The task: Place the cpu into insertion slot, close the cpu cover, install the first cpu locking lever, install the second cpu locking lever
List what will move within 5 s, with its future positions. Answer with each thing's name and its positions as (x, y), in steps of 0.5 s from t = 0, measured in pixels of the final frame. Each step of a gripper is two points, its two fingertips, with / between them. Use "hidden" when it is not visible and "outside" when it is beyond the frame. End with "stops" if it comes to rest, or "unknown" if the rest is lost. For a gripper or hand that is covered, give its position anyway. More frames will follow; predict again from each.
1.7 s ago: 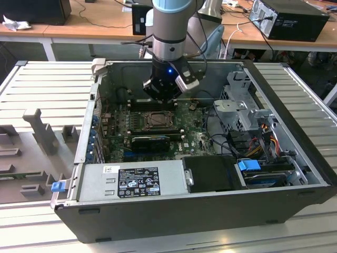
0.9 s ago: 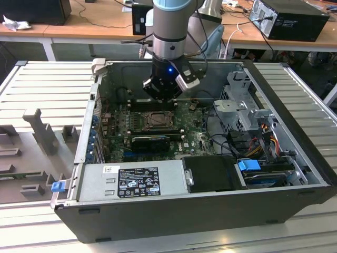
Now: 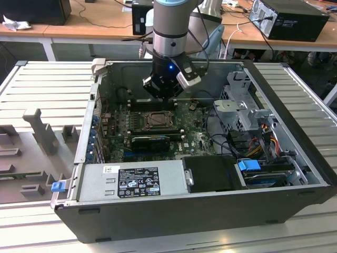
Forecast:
gripper: (164, 107)/(164, 107) (165, 108)/(164, 108) (165, 105)/(165, 105) (165, 103)/(165, 103) (165, 104)/(165, 104) (165, 106)/(165, 106) (165, 110)/(165, 110) (166, 113)/(166, 113) (166, 114)/(166, 114) stops

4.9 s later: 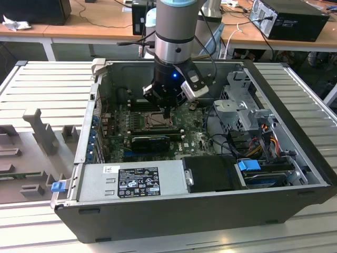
gripper: (166, 117)/(166, 117) (165, 116)/(165, 116) (165, 118)/(165, 118) (165, 121)/(165, 121) (165, 123)/(165, 123) (162, 123)/(161, 123) (157, 122)/(157, 122) (154, 123)/(154, 123) (153, 126)/(153, 126) (152, 128)/(152, 128) (151, 128)/(151, 128)

